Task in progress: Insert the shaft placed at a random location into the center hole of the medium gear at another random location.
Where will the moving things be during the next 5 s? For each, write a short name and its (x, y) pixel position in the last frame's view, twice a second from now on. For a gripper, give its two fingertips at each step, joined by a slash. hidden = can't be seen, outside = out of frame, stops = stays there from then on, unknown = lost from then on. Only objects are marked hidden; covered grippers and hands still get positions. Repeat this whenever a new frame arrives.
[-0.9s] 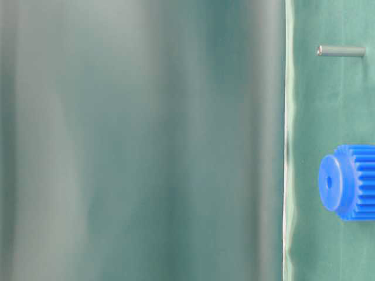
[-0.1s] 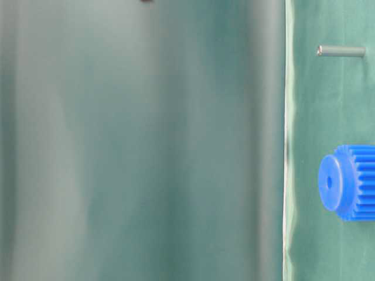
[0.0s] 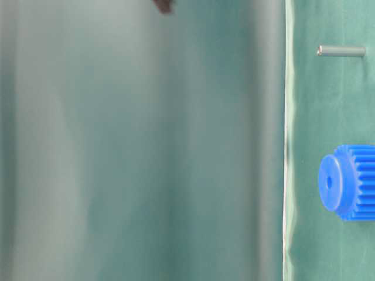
silver metal shaft: (341, 51) (341, 51) (341, 51) (341, 51) (340, 52) (317, 55) (288, 59) (286, 70) (284, 120) (285, 154) (289, 182)
black robot gripper: (171, 12)/(163, 12) (270, 44)/(254, 44) (313, 54)/(292, 52) (335, 59)/(312, 57) (331, 60)/(318, 59) (306, 63)/(300, 62) (276, 67)/(272, 66) (275, 79)/(271, 77) (272, 127)/(268, 125) (273, 162)/(269, 159) (277, 192)/(273, 188)

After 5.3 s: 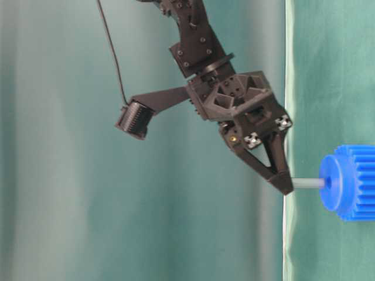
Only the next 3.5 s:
silver metal shaft: (301, 183) (298, 183) (295, 184) (293, 184) (320, 183) (334, 182) hidden hidden
black robot gripper: (289, 193)/(284, 189) (286, 193)/(281, 189) (283, 193)/(278, 190) (280, 194)/(276, 190) (307, 193)/(302, 190) (322, 192)/(316, 189) (329, 194)/(318, 187) (336, 197)/(314, 185)

